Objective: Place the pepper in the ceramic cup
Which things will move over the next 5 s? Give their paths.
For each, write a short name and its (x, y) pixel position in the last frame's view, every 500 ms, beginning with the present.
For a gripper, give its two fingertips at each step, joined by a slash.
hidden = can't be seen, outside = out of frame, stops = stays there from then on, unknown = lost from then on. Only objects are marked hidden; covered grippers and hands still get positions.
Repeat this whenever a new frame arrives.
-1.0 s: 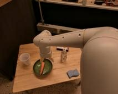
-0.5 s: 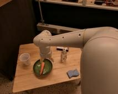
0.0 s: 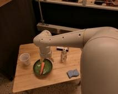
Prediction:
orange carrot-shaped pepper: (42, 68) (42, 68) (42, 68) (42, 68) (42, 68) (42, 68) (42, 68) (42, 68) (42, 68) (42, 68) (39, 65)
robot's right gripper: (42, 62)/(53, 61) (42, 62)/(53, 61) (42, 62)/(53, 61) (41, 62)/(52, 62) (39, 65)/(50, 64) (38, 65)/(48, 65) (37, 65)/(47, 64) (37, 65)/(47, 64) (39, 65)/(45, 64) (41, 65)/(42, 65) (39, 60)/(40, 60)

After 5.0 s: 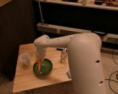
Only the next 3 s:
orange carrot-shaped pepper: (39, 65) (35, 59) (28, 53) (25, 54) (24, 55) (24, 56) (25, 57)
robot's right gripper: (39, 60)/(40, 60) (34, 55)/(35, 54) (27, 49)/(28, 49) (24, 48)/(25, 48) (18, 50)/(25, 48) (13, 51)/(26, 47) (14, 51)/(27, 46)

